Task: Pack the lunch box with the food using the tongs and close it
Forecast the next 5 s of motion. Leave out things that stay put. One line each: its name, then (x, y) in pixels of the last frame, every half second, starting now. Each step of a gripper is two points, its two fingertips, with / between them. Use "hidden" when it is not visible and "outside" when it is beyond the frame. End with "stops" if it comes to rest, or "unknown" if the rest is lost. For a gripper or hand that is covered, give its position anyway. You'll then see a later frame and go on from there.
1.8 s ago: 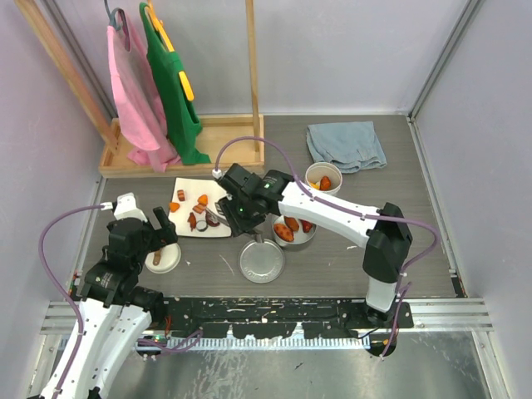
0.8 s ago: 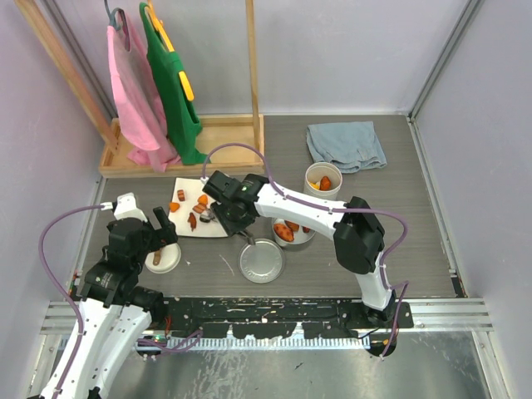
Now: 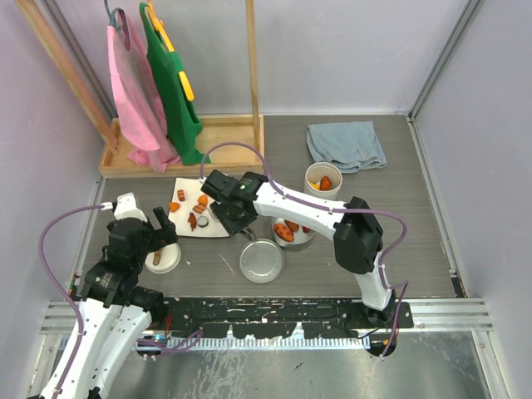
metal tongs: (229, 224) (228, 221) (234, 214) (266, 208) (298, 226) (311, 238) (312, 239) (296, 230) (256, 221) (221, 225) (209, 228)
dark red octopus piece: (214, 214) (213, 211) (218, 201) (251, 193) (285, 214) (298, 230) (299, 234) hidden (299, 236) stops
robot's right gripper: (233, 233)/(243, 226) (232, 232)/(240, 227) (230, 222)/(237, 217) (269, 219)/(276, 215) (305, 242)/(313, 239) (313, 252)/(322, 249) (314, 254)/(326, 248) (302, 243)/(314, 238) (261, 229)/(272, 224) (220, 241)/(231, 234) (211, 237)/(221, 230)

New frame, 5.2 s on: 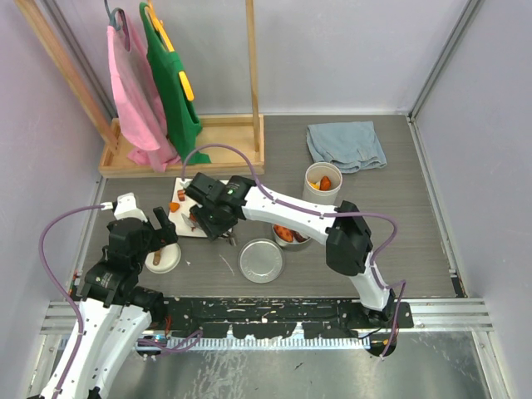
metal tongs: (208, 228) (207, 227) (205, 228) (205, 228) (205, 229) (205, 229) (211, 228) (233, 223) (282, 219) (303, 227) (309, 235)
reddish-brown meat piece: (192, 221) (192, 221) hidden hidden hidden hidden (194, 217) (213, 207) (265, 199) (287, 208) (293, 219)
robot's right gripper: (211, 239)/(221, 232) (211, 239)/(220, 232) (210, 239)/(219, 231) (207, 241)/(217, 233) (208, 242)/(217, 234) (209, 241)/(216, 235) (214, 238)/(221, 232) (231, 232)/(239, 227) (281, 222)/(290, 218) (309, 240)/(318, 236) (311, 244)/(321, 240)

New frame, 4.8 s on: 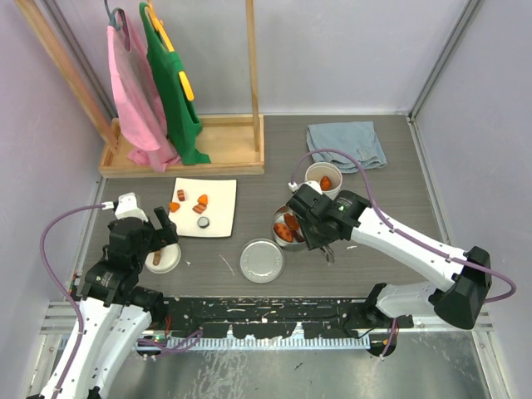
metal tongs: (308, 234) (306, 232) (281, 216) (233, 225) (220, 231) (219, 232) (220, 232) (221, 230) (227, 224) (274, 220) (300, 225)
round sushi roll: (203, 222) (203, 222) (203, 222) (203, 222) (203, 222) hidden hidden hidden (207, 211) (257, 199) (285, 202)
robot's right gripper: (312, 244)/(321, 240) (310, 242)/(323, 237) (277, 226)/(289, 221) (233, 236)/(244, 228) (224, 243)/(235, 234) (222, 243)/(232, 235) (223, 242)/(232, 235) (225, 241)/(232, 235) (229, 234)/(237, 227) (273, 222)/(283, 218) (305, 237)/(315, 234)

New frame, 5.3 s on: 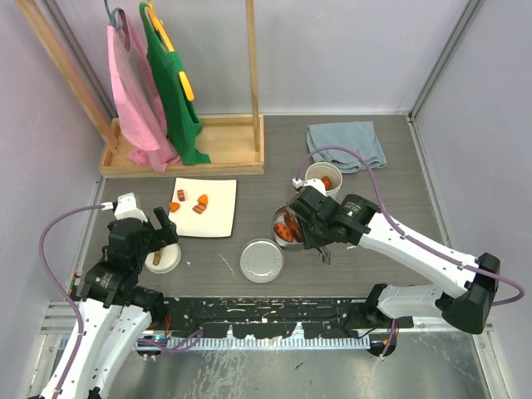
metal tongs: (307, 233) (300, 234) (294, 230) (289, 220) (263, 209) (233, 207) (216, 208) (218, 210) (220, 210) stops
round sushi roll: (291, 211) (284, 216) (278, 218) (276, 218) hidden (276, 218) stops
robot's left gripper: (143, 233)/(173, 224) (143, 233)/(173, 224) (143, 233)/(173, 224) (133, 199)/(166, 191) (127, 204)/(161, 195) (127, 208)/(161, 198) (129, 211)/(161, 200) (125, 212)/(158, 202) stops
robot's right gripper: (306, 242)/(316, 239) (299, 246)/(309, 243) (293, 247)/(306, 243) (287, 231)/(301, 226) (261, 222)/(275, 217) (232, 218)/(245, 212) (218, 221)/(230, 215) (219, 221)/(230, 215) (222, 219)/(233, 212) stops

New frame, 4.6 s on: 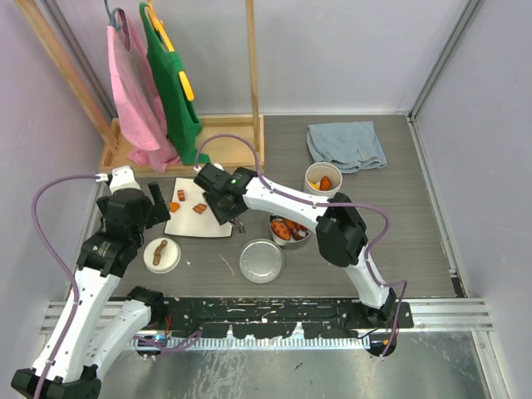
metal tongs: (221, 212) (223, 213) (228, 208) (249, 197) (282, 211) (312, 224) (316, 233) (300, 225) (270, 215) (232, 216) (220, 217)
orange food piece: hidden hidden hidden (233, 181) (266, 194) (295, 207) (298, 216) hidden hidden (303, 220) hidden
robot's left gripper: (127, 213)/(160, 203) (125, 217)/(158, 206) (126, 217)/(159, 206) (126, 217)/(159, 206) (127, 217)/(159, 206) (127, 217)/(159, 206) (127, 217)/(159, 207) (127, 218)/(160, 207) (130, 224)/(161, 211) stops
robot's right gripper: (224, 221)/(233, 216) (227, 222)/(235, 217) (230, 217)/(239, 212) (252, 210)/(261, 205) (300, 214)/(311, 210) (313, 239)/(324, 234) (315, 249)/(327, 243) (309, 238)/(322, 232) (270, 227)/(283, 221) (230, 231)/(242, 222) (223, 228)/(235, 219)

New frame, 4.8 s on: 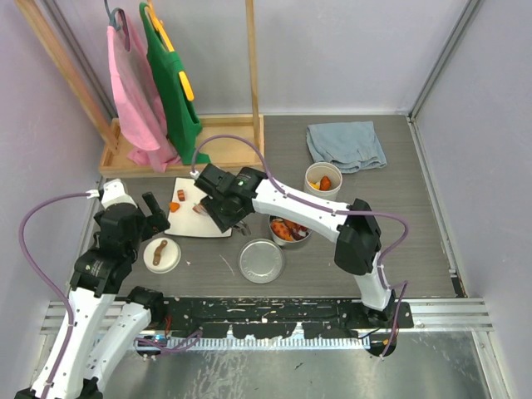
striped pork belly piece: (199, 208) hidden hidden hidden hidden hidden (210, 214) (211, 214) hidden hidden hidden

